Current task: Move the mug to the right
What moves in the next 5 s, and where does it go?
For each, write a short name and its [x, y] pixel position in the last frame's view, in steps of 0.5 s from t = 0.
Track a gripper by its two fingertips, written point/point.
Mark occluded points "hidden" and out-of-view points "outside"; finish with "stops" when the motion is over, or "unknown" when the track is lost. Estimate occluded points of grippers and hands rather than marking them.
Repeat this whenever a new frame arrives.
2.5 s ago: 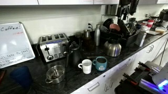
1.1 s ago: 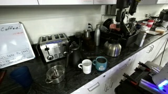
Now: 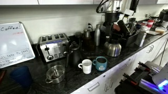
teal mug: [100, 64] [100, 64] [100, 64] [100, 64] [100, 64] [100, 64] [100, 64] [100, 63] [103, 52] [110, 38] [123, 26]
gripper: [109, 37]/[108, 41] [109, 39]/[107, 43] [104, 48]/[102, 52] [105, 54]/[102, 59] [105, 56]/[102, 62] [105, 59]/[103, 63] [103, 61]/[102, 62] [103, 61]/[102, 61] [106, 50]/[106, 51] [112, 36]/[111, 36] [126, 25]/[125, 26]

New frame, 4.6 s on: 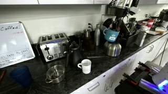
teal mug: [111, 34] [126, 25] [140, 22] [140, 22] [141, 20] [148, 14] [150, 15] [151, 15] [150, 16] [150, 19] [151, 20]
gripper: [114, 33]/[113, 34] [129, 24]/[129, 24] [143, 22]/[142, 22] [142, 22]/[142, 22] [143, 20]/[142, 20] [154, 14]/[153, 14] [156, 15]/[155, 15] [156, 15]/[155, 15] [155, 17]/[153, 17] [156, 19]/[154, 19] [156, 21]/[155, 21]

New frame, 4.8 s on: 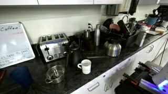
teal mug: [151, 20] [151, 20] [149, 22] [149, 25] [149, 25] [148, 26] [148, 29] [149, 33] [148, 37] [146, 39] [146, 39]
gripper: [157, 21]/[155, 20] [156, 21]/[155, 20] [154, 23]/[153, 23] [153, 25]/[152, 25] [153, 26]/[152, 26] [153, 26]/[152, 26] [152, 29]/[151, 29] [151, 35]/[150, 35] [150, 37]/[149, 37] [147, 39]/[147, 39] [147, 39]/[146, 39]

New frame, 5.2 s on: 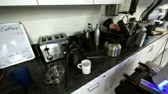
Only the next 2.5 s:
gripper: [147, 39]/[147, 39] [147, 40]/[146, 39] [147, 40]/[146, 40] [149, 40]/[146, 39] [153, 37]/[148, 34] [156, 35]/[150, 33]

